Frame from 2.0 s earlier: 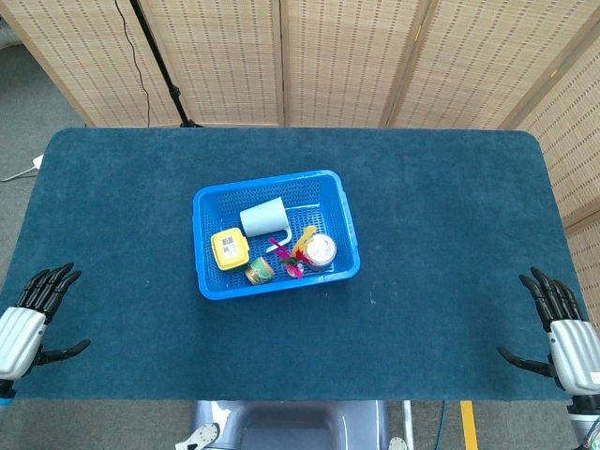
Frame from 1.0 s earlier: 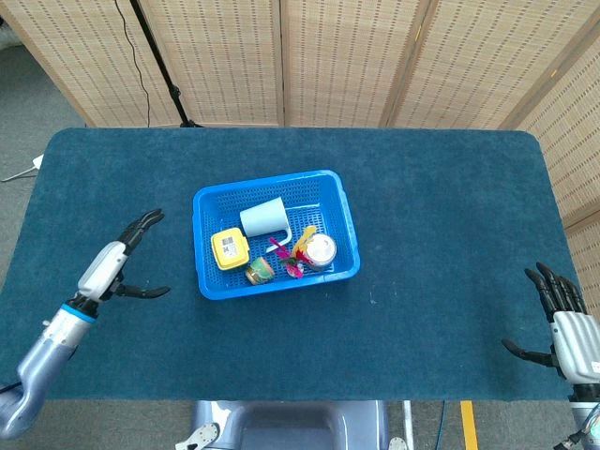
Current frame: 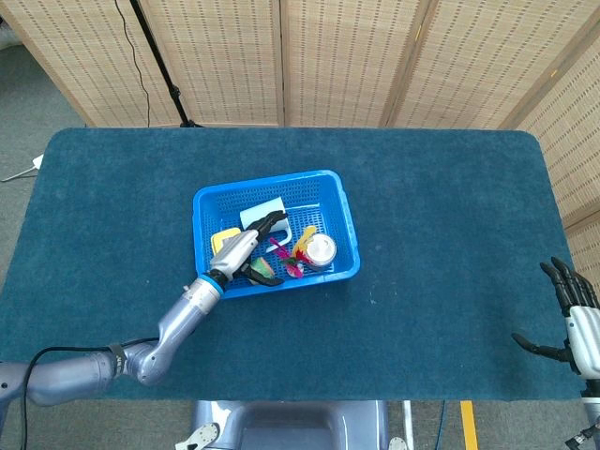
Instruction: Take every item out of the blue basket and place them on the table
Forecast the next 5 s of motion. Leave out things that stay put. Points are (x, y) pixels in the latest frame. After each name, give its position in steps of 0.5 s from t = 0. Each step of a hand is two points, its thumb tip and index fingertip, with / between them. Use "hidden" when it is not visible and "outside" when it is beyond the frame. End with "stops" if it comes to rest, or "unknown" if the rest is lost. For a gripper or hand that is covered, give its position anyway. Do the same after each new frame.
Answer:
colourful feather shuttlecock: (293, 255) (293, 245) (275, 220) (179, 193) (142, 202) (137, 204) stops
left robot hand: (283, 280)/(287, 215) (286, 259)/(291, 240) (270, 231)/(273, 224) (175, 203)/(177, 196) (129, 216)/(105, 160) (113, 239)/(85, 170) (53, 284)/(21, 212) (58, 297)/(33, 225) (57, 295)/(33, 223) (62, 295)/(38, 224) (63, 297)/(40, 225)
right robot hand: (512, 335)/(541, 263) (516, 332)/(546, 262) (515, 333)/(544, 263) (509, 338)/(535, 266) (502, 340)/(522, 270) (485, 323)/(494, 248) (422, 283)/(408, 210) (341, 263)/(312, 201) (319, 261)/(293, 201) (327, 269)/(296, 214) (325, 267)/(303, 226)

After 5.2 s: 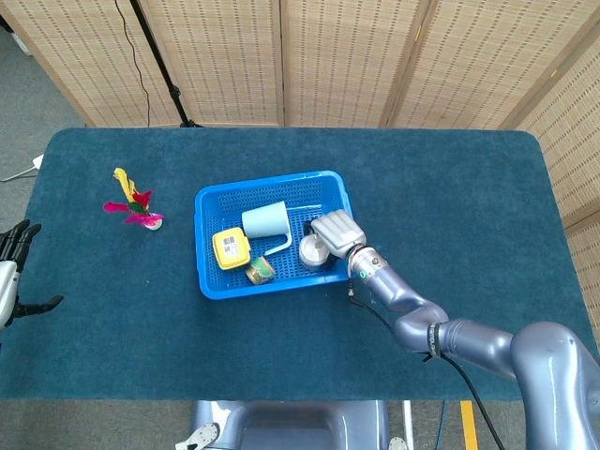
white-lidded jar: (314, 251) (341, 210) (404, 205) (426, 232) (424, 247) stops
light blue mug: (267, 222) (267, 222) (267, 222) (267, 222) (267, 222) (267, 222) (267, 222) (267, 222) (268, 223) (271, 226) (277, 231)
left robot hand: (63, 297)/(41, 225) (66, 299)/(48, 228) (76, 301)/(62, 229) (89, 300)/(79, 229) (120, 291)/(122, 220) (174, 276)/(191, 205) (211, 271)/(233, 205) (228, 277)/(252, 218) (228, 275)/(247, 220) (234, 268)/(250, 221) (231, 261)/(246, 216)
right robot hand: (324, 266)/(306, 231) (347, 229)/(335, 188) (407, 225)/(400, 183) (431, 252)/(422, 200) (451, 281)/(442, 215) (488, 311)/(490, 242) (504, 323)/(515, 253) (508, 319)/(522, 250) stops

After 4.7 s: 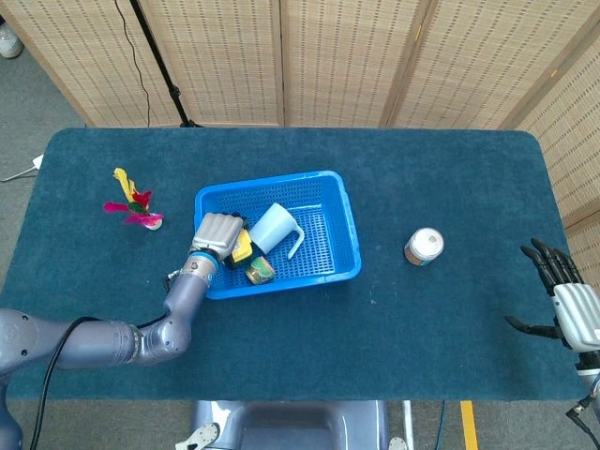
yellow-lidded box: (233, 246) (232, 233) (278, 302) (291, 337) stops
left robot hand: (233, 266)/(247, 223) (230, 257)/(246, 211) (263, 325)/(300, 289) (275, 353)/(313, 331) (272, 347)/(323, 310) (258, 278)/(292, 216) (273, 245)/(284, 177) (286, 252)/(284, 192) (288, 248)/(279, 195) (286, 235)/(277, 196) (286, 227)/(278, 192)
right robot hand: (505, 317)/(521, 247) (504, 320)/(520, 248) (501, 320)/(517, 250) (501, 320)/(515, 250) (500, 320)/(515, 249) (499, 321)/(513, 250) (501, 320)/(515, 249) (501, 320)/(515, 249) (498, 321)/(511, 250) stops

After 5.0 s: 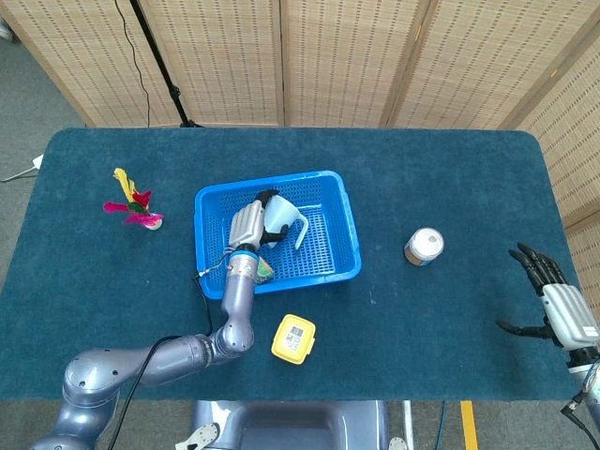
light blue mug: (279, 220) (296, 213) (333, 284) (363, 321) (363, 302) (364, 298) (370, 326) stops
left robot hand: (286, 227)/(278, 192) (303, 225)/(304, 183) (332, 300)/(360, 261) (363, 333)/(394, 302) (354, 329)/(392, 282) (305, 280)/(338, 218) (253, 259)/(282, 202) (236, 271)/(274, 218) (236, 274)/(279, 228) (240, 277)/(283, 237) (251, 276)/(287, 243)
right robot hand: (496, 322)/(509, 251) (494, 324)/(505, 253) (492, 324)/(503, 253) (495, 323)/(508, 251) (495, 323)/(508, 252) (492, 325)/(502, 254) (487, 325)/(497, 255) stops

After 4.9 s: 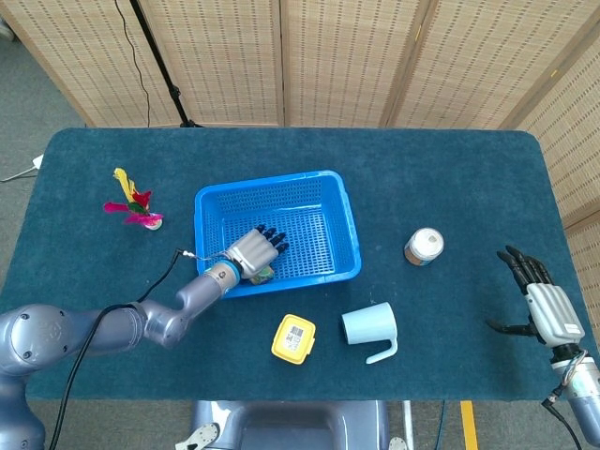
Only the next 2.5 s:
small green-labelled tub: (260, 271) (267, 253) (260, 239) (183, 251) (154, 277) (173, 271)
left robot hand: (249, 279)/(287, 246) (256, 263)/(286, 233) (247, 251)/(271, 223) (172, 264)/(195, 233) (148, 293)/(162, 261) (150, 310)/(158, 254)
right robot hand: (487, 321)/(498, 252) (485, 322)/(496, 253) (482, 325)/(493, 254) (476, 330)/(484, 260) (477, 330)/(485, 259) (480, 330)/(490, 259)

